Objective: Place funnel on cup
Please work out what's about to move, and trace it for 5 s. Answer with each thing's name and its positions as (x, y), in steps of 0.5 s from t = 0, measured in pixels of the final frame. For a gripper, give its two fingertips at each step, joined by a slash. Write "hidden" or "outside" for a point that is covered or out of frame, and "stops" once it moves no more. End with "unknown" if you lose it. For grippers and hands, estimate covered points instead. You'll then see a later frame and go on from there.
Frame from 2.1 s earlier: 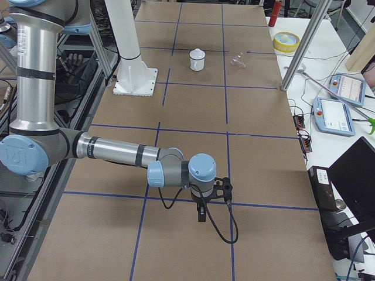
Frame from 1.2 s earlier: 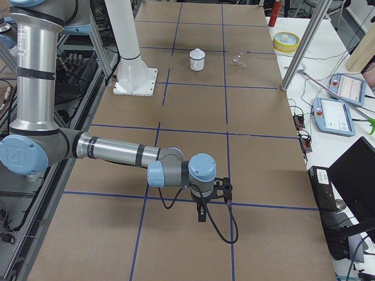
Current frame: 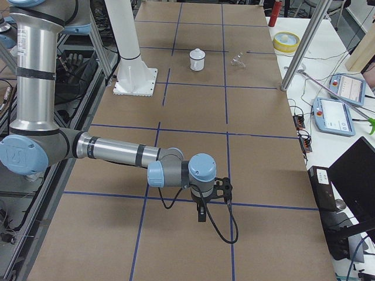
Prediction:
robot's left gripper: outside (211, 4)/(211, 8) (212, 23)/(214, 26) (207, 35)/(212, 40) (201, 42)/(206, 47) (195, 47)/(201, 53) (192, 50)/(197, 56) (194, 50)/(199, 55) (195, 51)/(199, 56) (196, 52)/(198, 55) (201, 41)/(204, 42)

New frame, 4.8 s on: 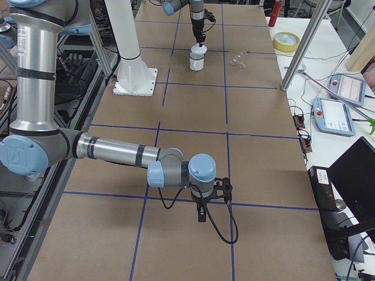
white lid with knob: (199, 49) (197, 42) (196, 36) (192, 42) (187, 49) (186, 52) stops
robot's left gripper: (198, 47)/(201, 50) (201, 34)/(203, 36) (195, 36)/(197, 38) (188, 45)/(190, 48) (186, 51)/(188, 53) (185, 51)/(188, 55) (186, 45)/(191, 51) (205, 42)/(212, 46) (222, 51)/(231, 50) (233, 52)/(242, 46) (233, 55)/(241, 48)

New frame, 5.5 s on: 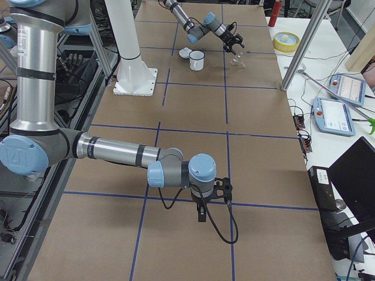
clear glass funnel: (237, 60) (237, 60) (237, 60) (238, 59) (241, 57) (234, 48) (222, 46) (208, 47) (195, 47) (196, 50) (196, 52)
robot's left gripper: (236, 58)/(244, 52) (239, 58)/(243, 54) (240, 58)/(243, 55) (241, 58)/(243, 56) (250, 50)/(250, 50) (243, 46)/(243, 45) (221, 40)/(222, 40) (208, 46)/(209, 46) (201, 53)/(202, 53) (201, 55)/(202, 55) (202, 57)/(203, 57)

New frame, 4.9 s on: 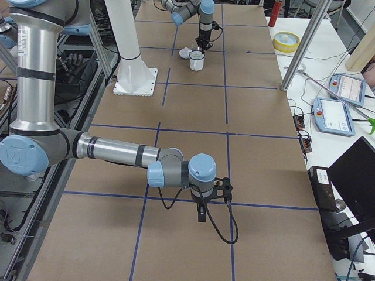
robot's left gripper: (202, 57)/(203, 57) (202, 58)/(202, 58) (202, 59)/(202, 59) (200, 58)/(204, 60) (201, 47)/(210, 53) (210, 28)/(214, 34) (216, 12)/(217, 18) outside/(210, 1) outside stops

